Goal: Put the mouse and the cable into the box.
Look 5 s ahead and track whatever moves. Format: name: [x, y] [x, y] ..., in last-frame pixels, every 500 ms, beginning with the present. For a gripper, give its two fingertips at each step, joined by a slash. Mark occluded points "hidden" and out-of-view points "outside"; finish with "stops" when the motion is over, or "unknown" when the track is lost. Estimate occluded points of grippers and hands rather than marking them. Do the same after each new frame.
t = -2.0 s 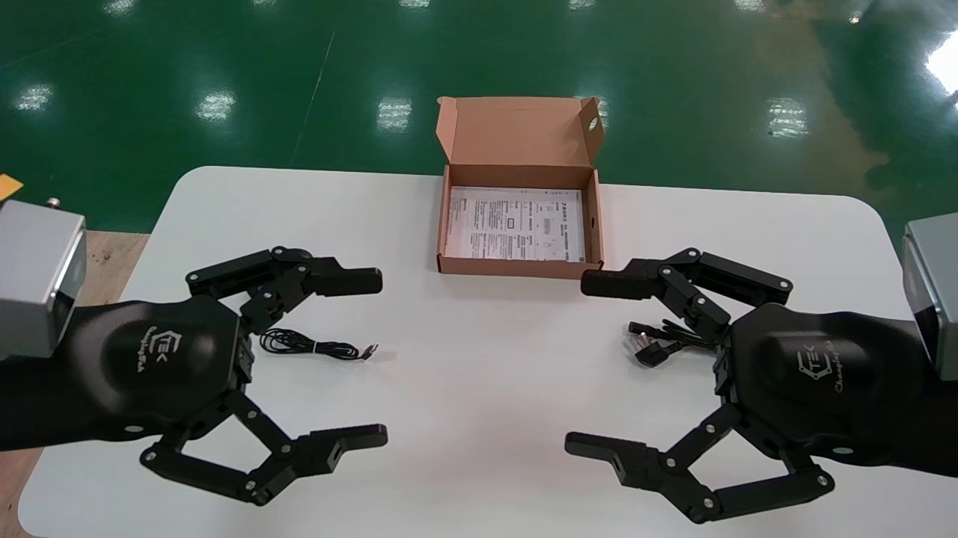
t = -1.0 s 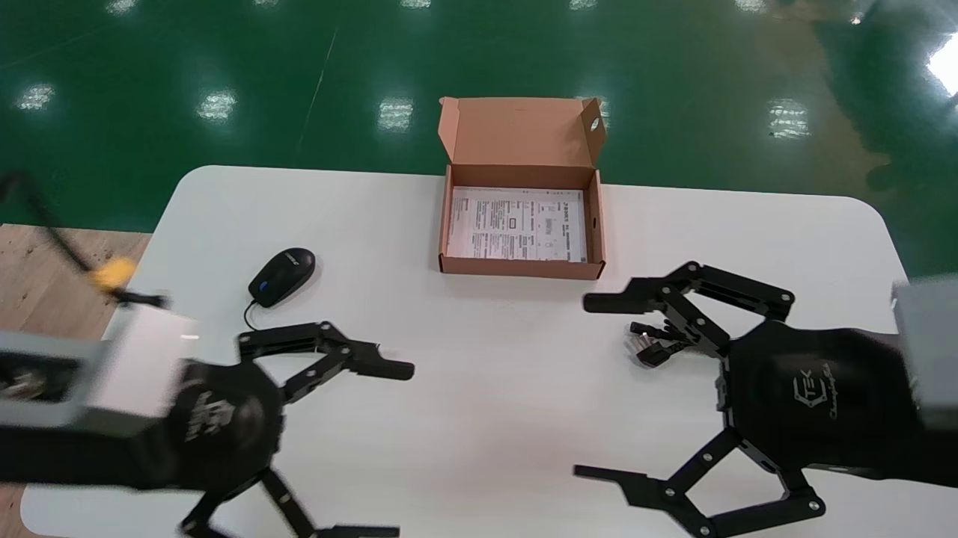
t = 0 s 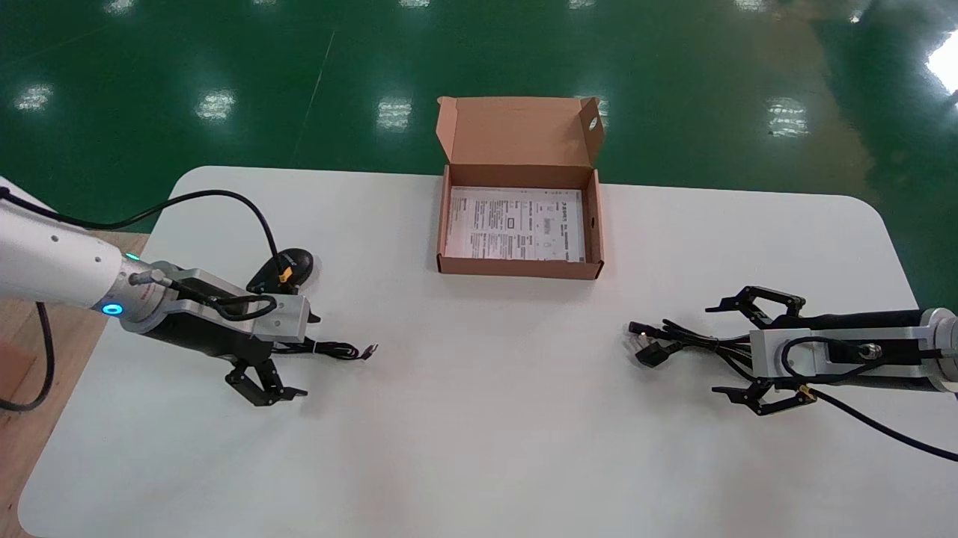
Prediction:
black wired mouse: [281, 276] [281, 276] [281, 276] [281, 276] [281, 275] [275, 252] [232, 54] [313, 65] [322, 76] [400, 117] [479, 158]
bundled black power cable: [709, 348] [709, 348] [709, 348] [709, 348] [710, 334] [704, 278] [602, 139] [528, 182] [514, 215] [512, 222] [510, 229]
robot's left gripper: [300, 388]/[314, 331] [292, 371]/[305, 316] [294, 369]/[306, 317] [299, 361]/[307, 326] [304, 349]/[307, 336] [288, 227]/[288, 220] outside outside outside [341, 3]/outside [489, 49]/[489, 40]
robot's right gripper: [721, 373]/[715, 312] [718, 364]/[715, 305] [716, 361]/[713, 306] [711, 353]/[709, 314] [707, 341]/[706, 326] [697, 250]/[698, 244] [588, 147]/[589, 141] [531, 180]/[531, 174] [517, 205]/[517, 199] [583, 150]/[586, 134] [789, 106]/[812, 62]

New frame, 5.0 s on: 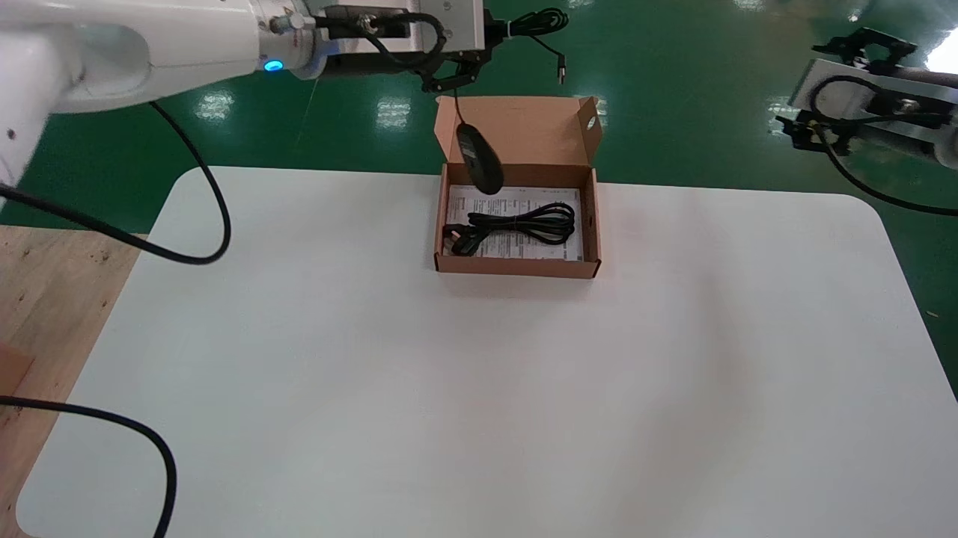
black wired mouse: [479, 158] [478, 188] [475, 201] stops
robot's left gripper: [489, 49]/[489, 40] [536, 147]/[536, 140] [523, 220]/[521, 213] [483, 221]/[481, 215] [487, 231]/[483, 220] [502, 257]/[488, 228] [489, 274]/[464, 222] [442, 315]/[420, 236] [373, 428]/[370, 304] [362, 450]/[363, 318] [367, 439]/[366, 312]
robot's right gripper: [789, 106]/[812, 62] [903, 129]/[945, 66] [943, 137]/outside outside [950, 150]/outside [830, 139]/[883, 75] [726, 151]/[777, 88] [640, 220]/[678, 146] [591, 402]/[602, 284] [589, 440]/[595, 310] [590, 421]/[599, 297]

